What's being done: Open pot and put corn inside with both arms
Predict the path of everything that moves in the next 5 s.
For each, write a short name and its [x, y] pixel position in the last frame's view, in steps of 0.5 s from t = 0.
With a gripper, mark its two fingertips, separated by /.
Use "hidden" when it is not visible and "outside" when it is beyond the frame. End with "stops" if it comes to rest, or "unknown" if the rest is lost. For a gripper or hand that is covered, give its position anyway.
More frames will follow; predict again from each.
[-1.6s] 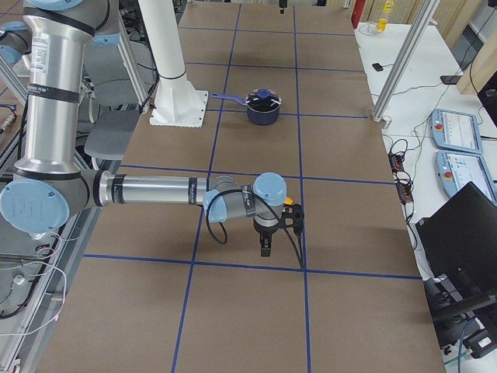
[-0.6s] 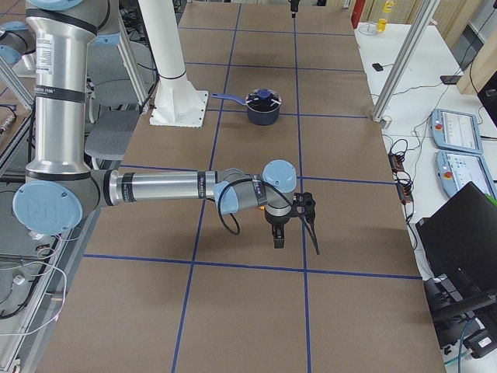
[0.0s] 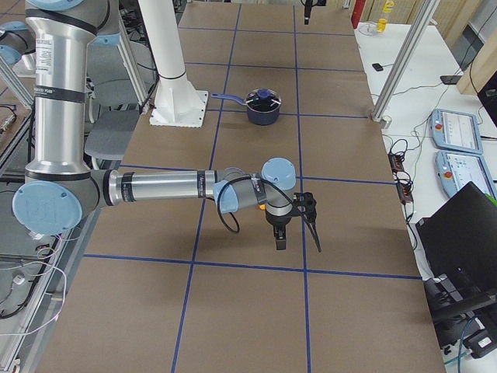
glass pot lid with blue knob: [263, 99] [263, 99] [263, 99] [263, 99] [263, 99] [263, 99] [263, 99] [263, 99] [263, 98] [263, 97] [267, 86]
robot's left gripper: [308, 17]/[306, 24] [302, 36]/[301, 43] [290, 59]/[288, 69] [280, 72]/[278, 83] [272, 82]/[269, 93] [270, 87]/[266, 97] [267, 89]/[264, 99] [266, 90]/[263, 100] [264, 92]/[263, 99] [264, 90]/[262, 97] [266, 80]/[264, 86]
robot's right gripper: [277, 222]/[280, 246] [279, 215]/[284, 239] [280, 205]/[284, 229] [279, 200]/[283, 223] [278, 199]/[283, 222] [278, 200]/[283, 222] [278, 200]/[282, 223] [278, 200]/[282, 222] [278, 201]/[282, 223] [277, 201]/[282, 223] [272, 194]/[279, 214]

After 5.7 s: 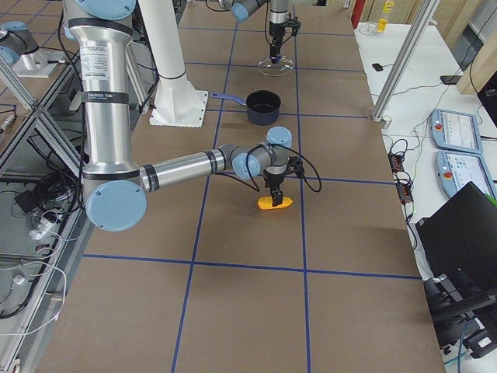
glass pot lid with blue knob: [276, 66] [281, 57] [284, 52] [284, 51] [284, 49] [283, 46] [282, 45] [282, 46] [281, 46] [281, 47] hidden
yellow corn cob: [275, 203] [275, 203] [277, 198] [279, 189] [279, 161] [277, 121] [264, 97] [261, 93] [261, 94] [261, 95] [262, 100]
robot's left gripper: [277, 57]/[274, 63] [285, 45]/[281, 50] [286, 43]/[282, 49] [286, 43]/[282, 48] [287, 39]/[282, 45] [286, 36]/[281, 41] [284, 36]/[278, 41] stops
robot's right gripper: [268, 188]/[274, 205] [268, 191]/[275, 208] [268, 198]/[274, 212] [272, 193]/[276, 201] [279, 163]/[282, 170] [273, 119]/[275, 126] [259, 94]/[261, 101] [252, 88]/[254, 94] [256, 92]/[258, 98] [257, 95]/[259, 101] [260, 87]/[264, 99]

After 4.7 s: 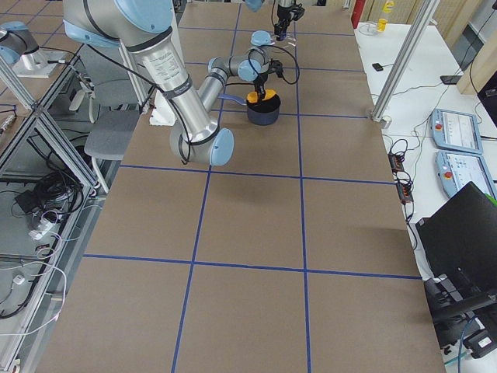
glass pot lid with blue knob: [281, 47] hidden hidden hidden hidden hidden hidden hidden [277, 58] stops
yellow corn cob: [261, 96] [262, 102] [263, 109] stops
robot's left gripper: [283, 34]/[278, 39] [281, 35]/[276, 40] [278, 41]/[273, 45] [280, 45]/[276, 49] [281, 46]/[276, 50] [283, 44]/[276, 50] [292, 29]/[286, 35] [292, 9]/[289, 15] [286, 0]/[282, 6] stops
robot's right gripper: [257, 95]/[259, 101] [264, 83]/[268, 96] [269, 80]/[274, 94] [269, 81]/[274, 95] [269, 82]/[275, 96] [270, 82]/[276, 96] [277, 85]/[282, 100] [288, 93]/[293, 107] [301, 100]/[305, 114] [324, 126]/[330, 143] [306, 191]/[312, 213]

